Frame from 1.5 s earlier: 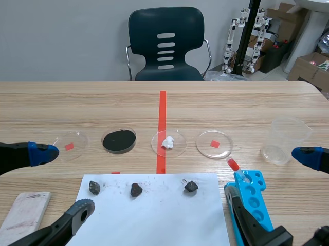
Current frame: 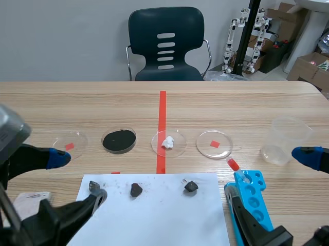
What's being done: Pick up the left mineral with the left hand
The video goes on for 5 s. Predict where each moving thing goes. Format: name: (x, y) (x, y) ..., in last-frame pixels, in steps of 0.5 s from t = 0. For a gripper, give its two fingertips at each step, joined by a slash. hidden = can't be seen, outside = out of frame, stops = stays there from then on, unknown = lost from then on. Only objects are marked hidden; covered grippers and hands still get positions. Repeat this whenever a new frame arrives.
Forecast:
gray mineral chunk: (95, 188) (95, 188) (95, 188) (95, 188) (95, 188) (95, 188) hidden hidden hidden (89, 138) (69, 152)
robot's left gripper: (69, 163)/(99, 191) (70, 147)/(106, 154) (71, 170)/(105, 173) (77, 182)/(110, 182) (82, 180)/(114, 181) (77, 187)/(109, 188) (85, 187)/(100, 188) (90, 187)/(96, 187) (87, 171)/(93, 171) (86, 138)/(93, 139) (67, 151)/(74, 156)

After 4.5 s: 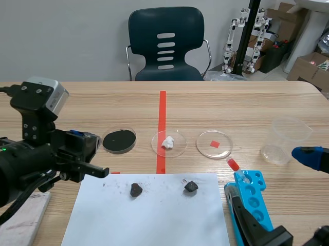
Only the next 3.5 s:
gray mineral chunk: (89, 138) (69, 152) (60, 164) (52, 176) (50, 179) stops
robot's left gripper: (86, 138)/(93, 139) (67, 151)/(74, 156) (48, 177)/(55, 184) stops

